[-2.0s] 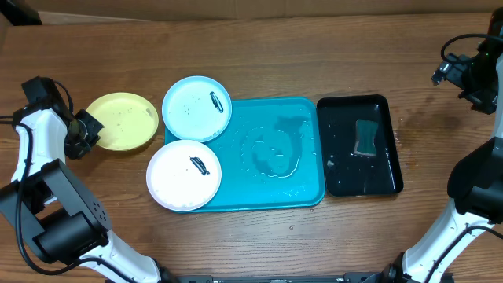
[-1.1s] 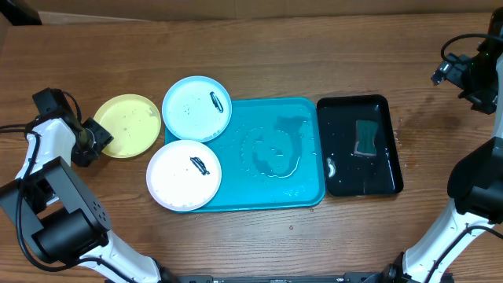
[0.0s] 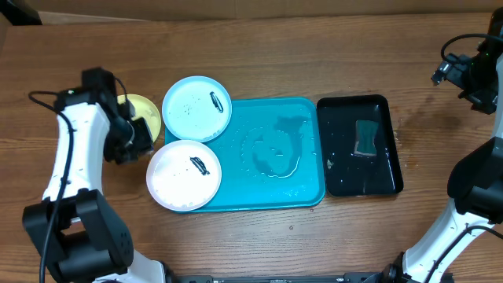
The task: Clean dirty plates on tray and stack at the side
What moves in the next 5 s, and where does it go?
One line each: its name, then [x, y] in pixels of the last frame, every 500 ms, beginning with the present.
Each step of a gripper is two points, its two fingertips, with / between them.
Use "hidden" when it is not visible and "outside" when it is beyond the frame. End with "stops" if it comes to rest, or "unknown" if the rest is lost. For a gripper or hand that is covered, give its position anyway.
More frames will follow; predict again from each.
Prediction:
pale pink plate: [184, 175] [184, 175] [184, 175] [185, 176] [203, 175] [227, 175] [259, 153] [270, 153] stops
light blue plate: [196, 109] [196, 109] [196, 109] [196, 109] [198, 104] [200, 94] stops
robot's left gripper: [138, 158]/[151, 152] [138, 168]/[150, 162] [142, 179]/[154, 173] [146, 184]/[154, 180] [161, 184]/[161, 184] [192, 181]/[192, 181] [224, 159]/[224, 159] [232, 158]/[234, 157] [228, 156]/[234, 155] [232, 159]/[238, 158] [231, 163]/[237, 161]
robot's right gripper: [435, 88]/[473, 109] [435, 88]/[473, 109] [435, 88]/[473, 109] [435, 88]/[473, 109] [435, 88]/[473, 109] [435, 88]/[473, 109] [435, 88]/[473, 109] [435, 88]/[473, 109] [435, 88]/[473, 109] [412, 80]/[436, 99] [373, 107]/[394, 114]

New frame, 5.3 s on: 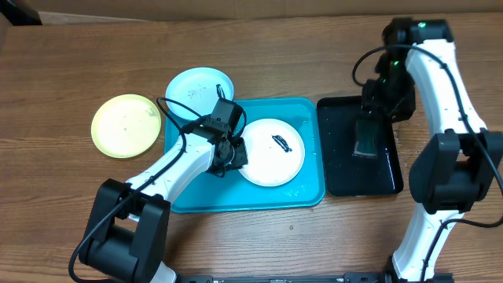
green sponge: [365, 138] [365, 138] [365, 138] [365, 136] [352, 140] [349, 141] stops
robot's right gripper: [364, 123]/[386, 126] [358, 138]/[378, 141] [360, 144]/[370, 145] [364, 141]/[365, 141] [342, 145]/[359, 145] [342, 145]/[358, 145] [341, 144]/[357, 145] [348, 144]/[349, 144] stops

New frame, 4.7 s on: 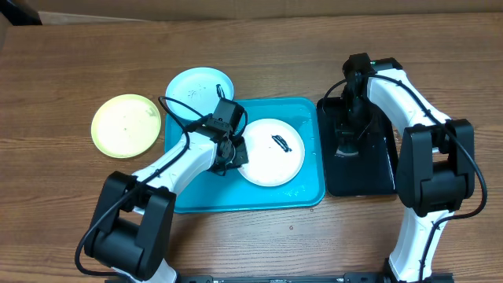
green sponge: [347, 141] [347, 141] [347, 141] [348, 140] [352, 137] [358, 134] [358, 139] [351, 127] [329, 134] [308, 141] [290, 147]
robot's right gripper: [348, 144]/[348, 144] [348, 144]/[348, 144] [348, 144]/[349, 144] [348, 144]/[349, 144] [353, 142]/[353, 142] [360, 134]/[360, 134] [358, 142]/[358, 142] [347, 127]/[347, 127] [293, 135]/[293, 135] [282, 146]/[282, 146] [293, 148]/[293, 148]

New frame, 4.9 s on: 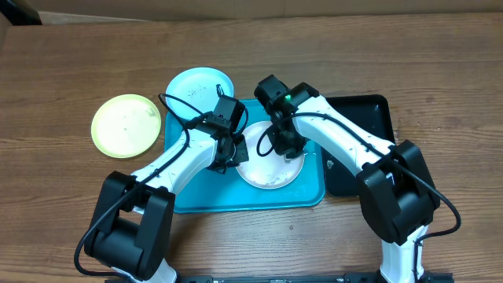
green sponge: [292, 147] [285, 147] [279, 148] [271, 141] [274, 129] [269, 136] [259, 149] [269, 146] [284, 140] [320, 127] [364, 131]
robot's right gripper: [292, 148]/[292, 148] [291, 150]/[291, 150] [279, 155]/[279, 155] [266, 157]/[266, 157] [281, 127]/[281, 127] [267, 148]/[267, 148] [262, 154]/[262, 154] [267, 156]/[267, 156] [282, 146]/[282, 146] [330, 129]/[330, 129] [368, 133]/[368, 133]

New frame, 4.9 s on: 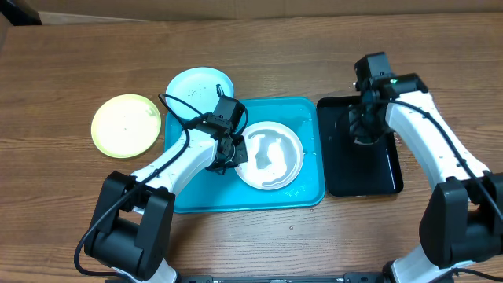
pale pink plate: [269, 156] [269, 156] [269, 156] [269, 156] [269, 156] [268, 157] [267, 141] [286, 118] [331, 123] [355, 118] [364, 126]
robot's left gripper: [232, 160]/[232, 160] [232, 160]/[232, 160] [232, 160]/[232, 160] [230, 161]/[234, 160] [230, 161]/[233, 161] [233, 162]/[233, 161] [232, 142]/[232, 142] [248, 112]/[248, 112] [296, 116]/[296, 116] [328, 110]/[328, 110] [349, 112]/[349, 112]
robot's right gripper: [366, 132]/[366, 132] [371, 133]/[371, 133] [361, 138]/[378, 135] [375, 93]/[408, 94] [409, 99]/[449, 112] stops

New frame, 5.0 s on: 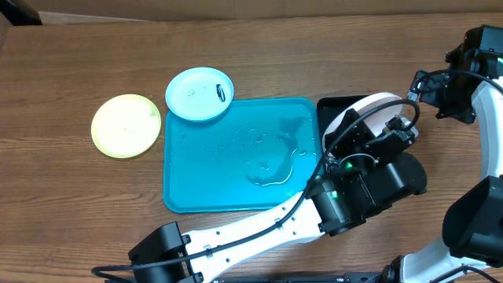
pale pink plate: [364, 126] [363, 123] [361, 123] [353, 139] [320, 121] [266, 100] [204, 112] [143, 123] [121, 126] [125, 124] [126, 123]
robot's left gripper: [349, 112]/[349, 112] [349, 108]/[349, 108] [349, 108]/[349, 108] [334, 127]/[335, 127] [302, 119]/[302, 119] [183, 83]/[183, 83] [76, 123]/[76, 123] [85, 142]/[85, 142] [92, 152]/[100, 139] [133, 107]/[143, 98] [163, 108]/[170, 103]

